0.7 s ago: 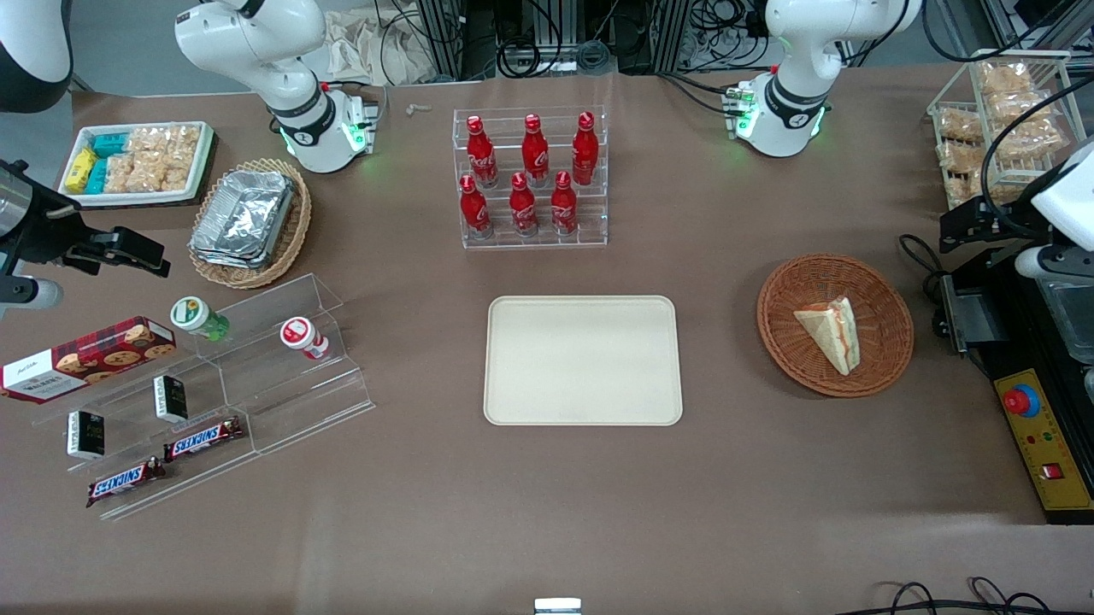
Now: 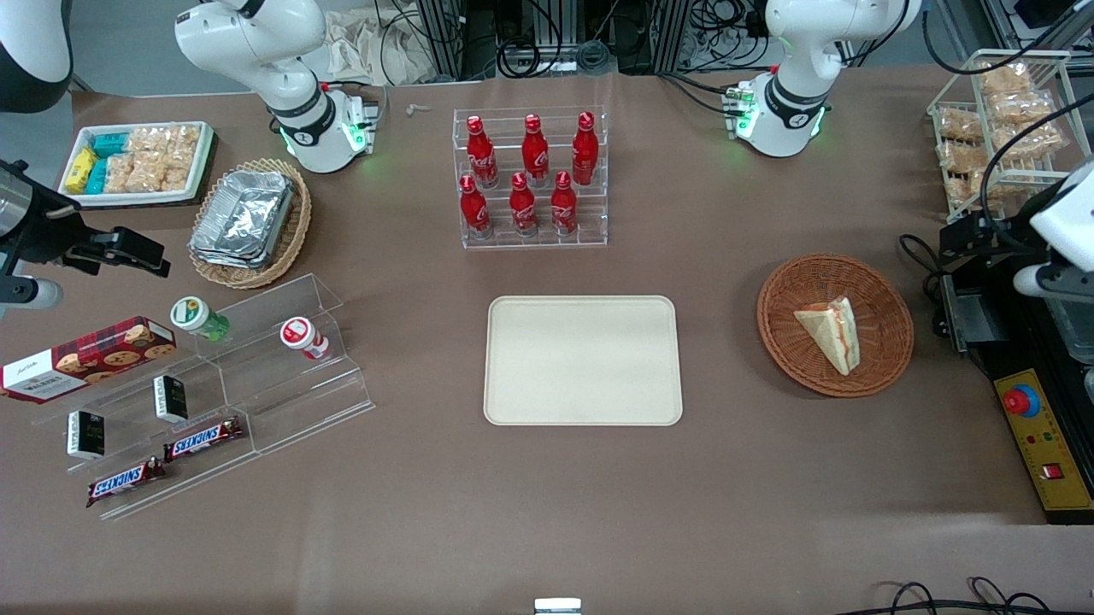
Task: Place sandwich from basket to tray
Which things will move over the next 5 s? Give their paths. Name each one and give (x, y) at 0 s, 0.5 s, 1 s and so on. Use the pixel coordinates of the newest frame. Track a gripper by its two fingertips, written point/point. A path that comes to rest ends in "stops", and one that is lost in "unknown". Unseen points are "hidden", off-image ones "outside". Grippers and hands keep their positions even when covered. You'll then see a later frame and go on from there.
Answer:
triangular sandwich: (831, 331) (831, 331) (831, 331) (831, 331) (831, 331) (831, 331) (831, 331) (831, 331) (840, 329) (849, 327) (804, 328)
gripper: (941, 259)/(1014, 267) (927, 319)/(988, 308) (866, 336)/(906, 304) (844, 323)/(879, 292) (841, 323)/(875, 293) (835, 324)/(868, 294) (830, 327)/(862, 298) (821, 326)/(850, 300) (829, 322)/(842, 311) (857, 310)/(866, 303) (808, 312)/(820, 307)

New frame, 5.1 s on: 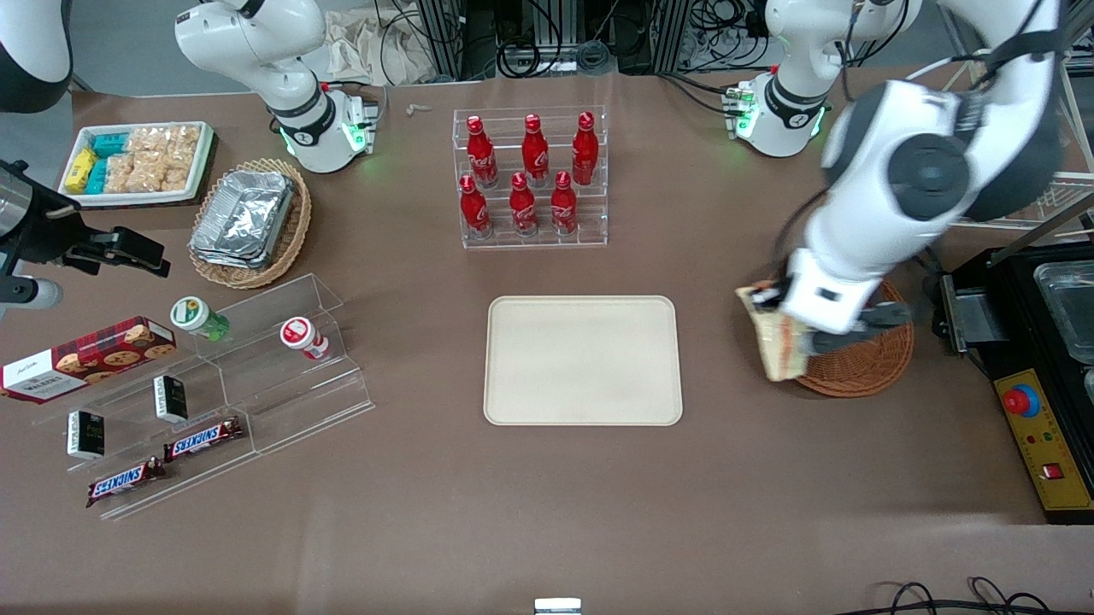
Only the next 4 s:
triangular sandwich: (774, 330) (660, 356) (646, 372) (646, 372) hidden hidden hidden (646, 372) (646, 372)
gripper: (768, 311)/(780, 306) (654, 331)/(666, 330) (646, 356)/(656, 355) (643, 357)/(659, 355) (627, 358)/(673, 352) (639, 374)/(689, 365) (702, 371)/(758, 358) (792, 351)/(855, 347) (886, 320)/(955, 325)

